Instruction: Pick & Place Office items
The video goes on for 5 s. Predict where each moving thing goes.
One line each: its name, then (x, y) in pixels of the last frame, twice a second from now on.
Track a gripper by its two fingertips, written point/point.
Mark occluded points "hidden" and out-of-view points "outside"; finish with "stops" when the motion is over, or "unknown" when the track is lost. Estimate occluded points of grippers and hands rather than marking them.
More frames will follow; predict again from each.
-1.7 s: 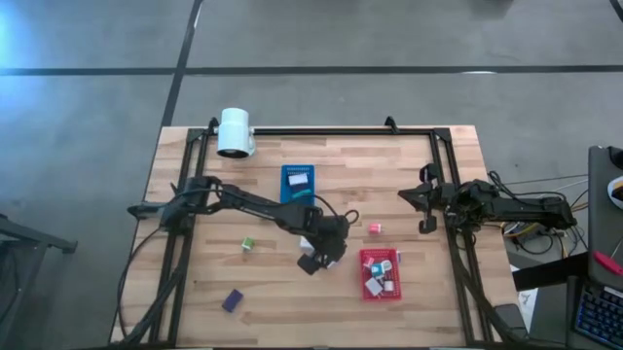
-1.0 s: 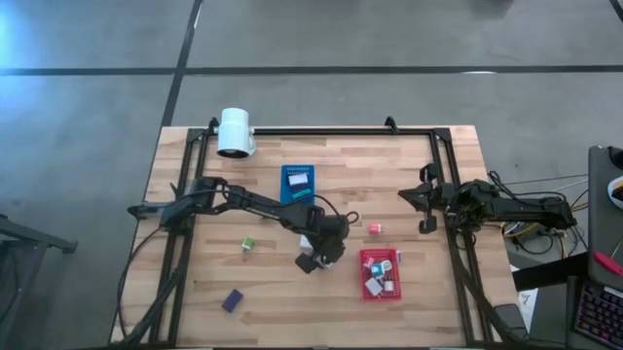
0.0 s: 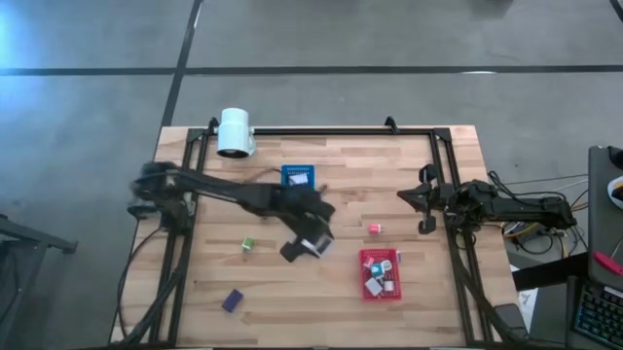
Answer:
white eraser with barcode: (315, 246) (278, 195) (259, 187) (249, 192) (250, 190) (249, 184) (256, 181) (274, 180) (293, 179) (299, 177) (298, 177)
left gripper: (324, 238)/(313, 255) (280, 186)/(280, 207) (259, 177)/(262, 199) (248, 182)/(252, 203) (247, 180)/(254, 200) (245, 175)/(253, 195) (252, 172)/(260, 191) (271, 171)/(278, 189) (289, 170)/(296, 187) (295, 168)/(302, 186) (278, 166)/(280, 182)

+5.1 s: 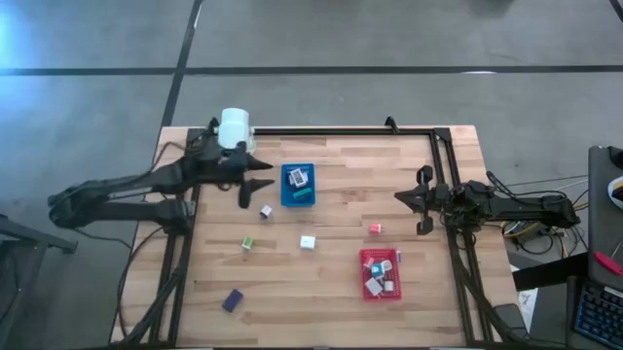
left gripper: (274, 166)/(274, 181) (260, 181)/(260, 184) (261, 189)/(261, 192) (261, 194)/(261, 196) stops
right gripper: (394, 193)/(394, 196) (394, 193)/(394, 196) (394, 193)/(394, 196) (394, 193)/(394, 196) (394, 193)/(394, 196) (394, 193)/(394, 196) (393, 192)/(393, 195) (381, 193)/(381, 198) (375, 205)/(376, 221) (373, 214)/(375, 232) (372, 219)/(375, 238)

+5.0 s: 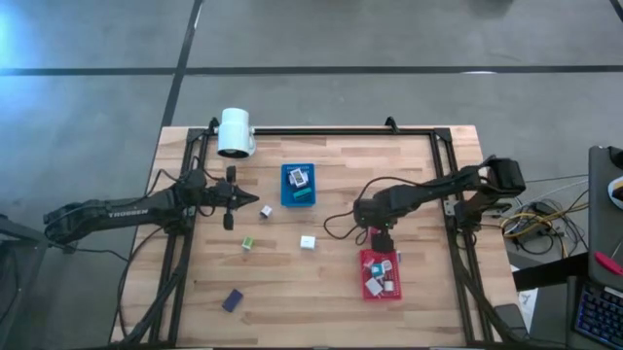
pink plug adapter: (375, 228) (375, 228) (375, 228) (371, 226) (367, 210) (375, 194) (386, 189) (385, 186) (386, 186) (397, 187) (402, 188)
right gripper: (372, 219)/(375, 238) (372, 221)/(375, 236) (373, 223)/(375, 235) (368, 220)/(370, 232) (363, 205)/(364, 216) (370, 189)/(370, 201) (381, 182)/(379, 195) (381, 180)/(378, 192) (382, 180)/(380, 193) (392, 181)/(390, 193) (397, 181)/(395, 194)

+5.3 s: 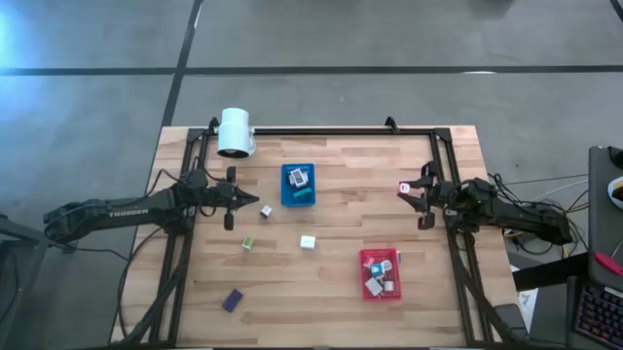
pink plug adapter: (404, 189) (404, 191) (402, 195) (386, 216) (382, 245) (378, 271) hidden hidden hidden hidden hidden
right gripper: (399, 182)/(397, 194) (399, 184)/(398, 197) (396, 189)/(397, 202) (379, 211)/(383, 223) (377, 240)/(381, 251) (374, 268)/(379, 278) (373, 277)/(378, 288) (373, 278)/(378, 289) (371, 278)/(376, 289) (371, 276)/(377, 290) (373, 257)/(378, 270)

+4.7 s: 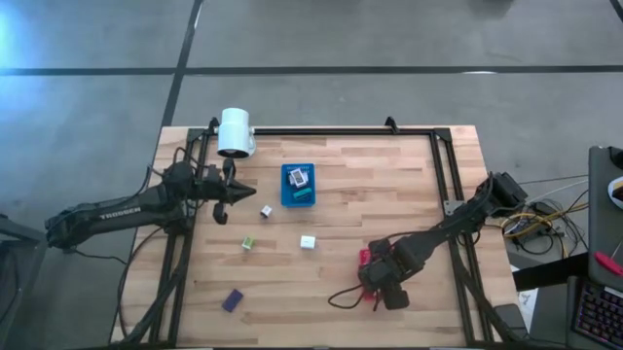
left gripper: (256, 190)/(256, 193) (256, 190)/(256, 193) (257, 190)/(257, 193) (257, 192)/(257, 194) (257, 194)/(257, 195) (257, 194)/(257, 196) (257, 194)/(257, 196) (258, 192)/(258, 194) (266, 198)/(266, 200) (288, 214)/(287, 220) (306, 228)/(304, 243)
right gripper: (370, 275)/(377, 291) (375, 241)/(379, 251) (380, 207)/(382, 212) (385, 193)/(385, 195) (389, 191)/(389, 193) (387, 189)/(387, 192) stops

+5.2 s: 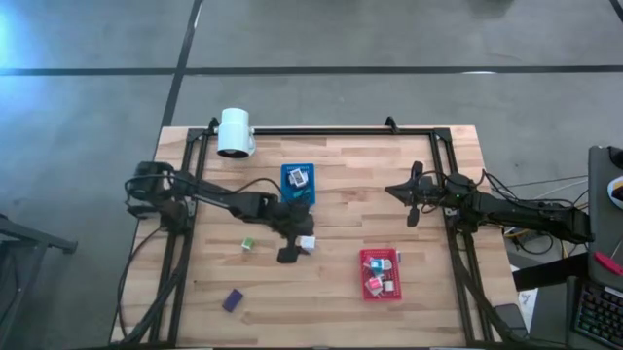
white plug adapter: (308, 242) (308, 242) (304, 237) (301, 232) (287, 226) (258, 219) (251, 217) (250, 216) (255, 204) (293, 191) (323, 193)
left gripper: (311, 233)/(309, 253) (311, 234)/(308, 252) (307, 229)/(305, 246) (304, 224)/(302, 241) (290, 218)/(288, 234) (261, 211)/(260, 227) (254, 209)/(253, 225) (253, 208)/(251, 225) (259, 196)/(257, 214) (294, 182)/(296, 201) (325, 184)/(325, 201)

